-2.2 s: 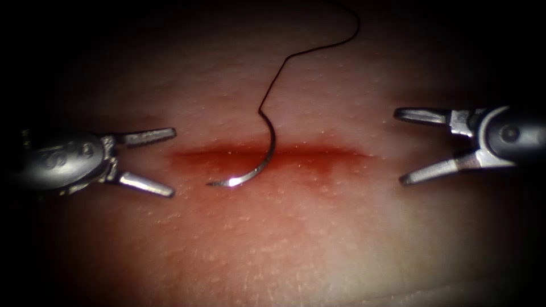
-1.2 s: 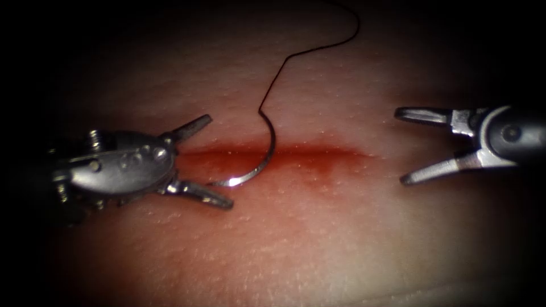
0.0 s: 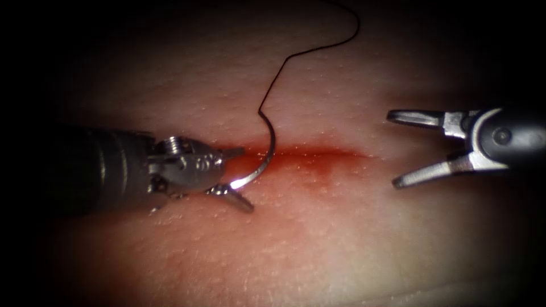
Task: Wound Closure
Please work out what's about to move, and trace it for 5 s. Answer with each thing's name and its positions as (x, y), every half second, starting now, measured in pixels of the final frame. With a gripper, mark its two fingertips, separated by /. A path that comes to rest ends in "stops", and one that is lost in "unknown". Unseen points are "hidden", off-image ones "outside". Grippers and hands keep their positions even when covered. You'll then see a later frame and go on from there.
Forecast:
curved suture needle with black thread: (258, 159) (258, 153) (258, 148) (267, 144) (290, 141) (296, 139) (299, 142) (300, 150) (303, 158) (303, 160) (296, 154)
left gripper: (244, 151)/(253, 210) (239, 160)/(245, 201) (234, 170)/(237, 192) (241, 175)/(243, 187) (264, 173)/(269, 186) (268, 171)/(272, 184) (270, 172)/(274, 186) (259, 152)/(275, 207) (239, 109)/(271, 211) (246, 97)/(270, 178) (264, 104)/(274, 182)
right gripper: (387, 115)/(393, 183) (374, 105)/(373, 170) (361, 95)/(353, 157) (347, 92)/(328, 147) (333, 98)/(298, 140) (317, 104)/(275, 139) (309, 104)/(278, 125) (302, 107)/(289, 116) (304, 107)/(292, 119) (294, 102)/(285, 119) (284, 97)/(278, 117)

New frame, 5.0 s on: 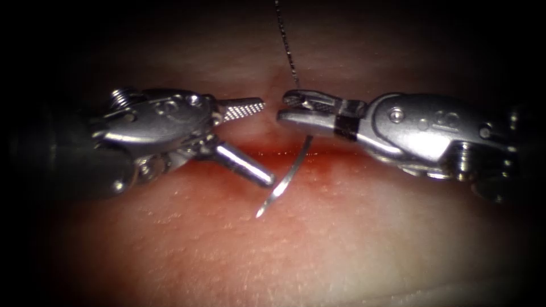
curved suture needle with black thread: (296, 154) (287, 148) (274, 145) (266, 145) (261, 144) (256, 144) (262, 144) (272, 140) (313, 136) (324, 149) (313, 156)
left gripper: (264, 104)/(274, 182) (272, 125)/(282, 198) (285, 150)/(291, 196) (290, 164)/(290, 180) (292, 155)/(293, 169) (294, 147)/(297, 157) (279, 135)/(288, 165) (236, 98)/(265, 182) (201, 130)/(216, 244) (221, 146)/(223, 199) (214, 146)/(215, 181)
right gripper: (284, 97)/(278, 117) (272, 89)/(267, 113) (262, 87)/(257, 111) (256, 87)/(249, 114) (257, 78)/(243, 111) (258, 70)/(237, 107) (260, 75)/(242, 106) (264, 78)/(253, 99) (301, 75)/(292, 93) (313, 94)/(304, 111) (301, 106)/(294, 121)

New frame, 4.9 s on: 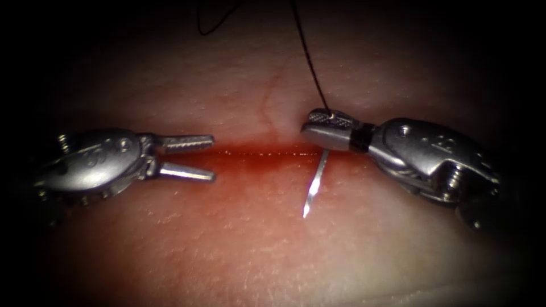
curved suture needle with black thread: (321, 165) (283, 119) (239, 99) (213, 85) (205, 80) (204, 83) (203, 88) (207, 110) (210, 132) (211, 149) (211, 153)
left gripper: (213, 141)/(214, 177) (215, 165)/(218, 198) (215, 177)/(219, 203) (215, 187)/(219, 209) (211, 195)/(215, 216) (208, 197)/(211, 217) (206, 198)/(209, 217) (203, 199)/(206, 218) (200, 200)/(203, 218) (198, 200)/(200, 217) (202, 197)/(205, 213)
right gripper: (309, 114)/(302, 130) (269, 72)/(263, 86) (216, 61)/(212, 76) (191, 51)/(187, 67) (183, 49)/(181, 65) (182, 56)/(180, 71) (180, 64)/(178, 80) (183, 86)/(182, 101) (188, 109)/(187, 124) (191, 127)/(190, 142) (193, 129)/(191, 144)

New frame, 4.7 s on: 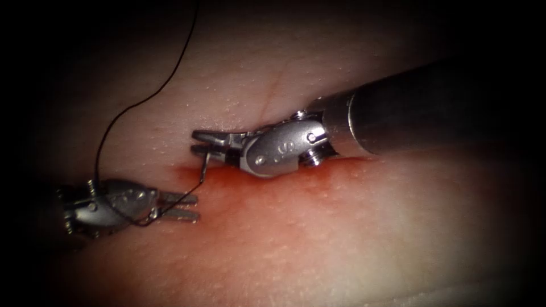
curved suture needle with black thread: (211, 156) (212, 151) (213, 145) (213, 127) (212, 119) (208, 122) (205, 134) (206, 140) (209, 144) (209, 140) (205, 130)
left gripper: (197, 200)/(200, 217) (206, 195)/(209, 211) (214, 191)/(218, 206) (220, 200)/(222, 213) (218, 201)/(220, 215) (213, 201)/(215, 214) (202, 201)/(203, 214) (197, 201)/(198, 213) stops
right gripper: (192, 134)/(191, 149) (194, 126)/(192, 141) (196, 119)/(192, 133) (194, 96)/(189, 110) (194, 81)/(187, 92) (190, 89)/(183, 98) (186, 106)/(179, 115) (182, 104)/(173, 125) (178, 96)/(167, 132) (182, 83)/(171, 125) (186, 76)/(176, 93)

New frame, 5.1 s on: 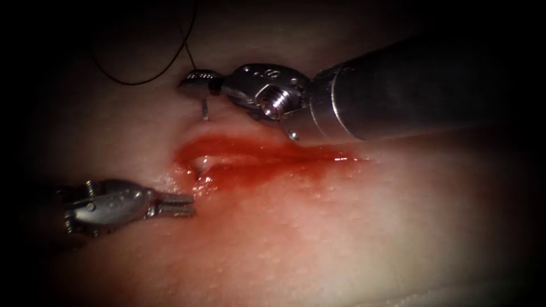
curved suture needle with black thread: (204, 128) (205, 149) (210, 159) (211, 154) (212, 148) (213, 149) (210, 160) (200, 173) (177, 175) (162, 134) (163, 65)
left gripper: (193, 200)/(195, 211) (192, 200)/(193, 212) (186, 191)/(188, 211) (204, 179)/(207, 211) (221, 167)/(225, 204) (228, 165)/(231, 191) (226, 170)/(227, 185) (214, 171)/(213, 182) (192, 165)/(188, 175) (166, 131)/(163, 146) (153, 69)/(152, 89)
right gripper: (187, 75)/(177, 87) (187, 101)/(177, 112) (185, 101)/(170, 124) (219, 85)/(206, 107) (242, 80)/(230, 101) (241, 91)/(229, 112) (242, 97)/(233, 120) (241, 105)/(233, 130) (240, 107)/(232, 134) (240, 109)/(232, 136) (241, 113)/(232, 138)

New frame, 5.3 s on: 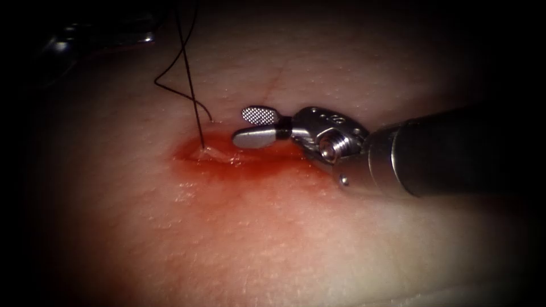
curved suture needle with black thread: (162, 17) (193, 84) (208, 117) (217, 121) (225, 125) (230, 124) (235, 124) (240, 126) (243, 128) stops
left gripper: (154, 20)/(154, 38) (196, 109)/(196, 127) (220, 155)/(220, 172) (231, 161)/(231, 176) (239, 165)/(239, 180) (245, 165)/(244, 181) (238, 163)/(237, 177) (212, 161)/(212, 173) (199, 163)/(198, 173) (203, 172)/(201, 181) (212, 162)/(209, 169)
right gripper: (241, 114)/(233, 138) (244, 111)/(234, 135) (246, 106)/(237, 127) (238, 104)/(228, 124) (226, 107)/(215, 127) (219, 108)/(208, 127) (220, 107)/(210, 123) (220, 106)/(213, 116) (221, 104)/(215, 112) stops

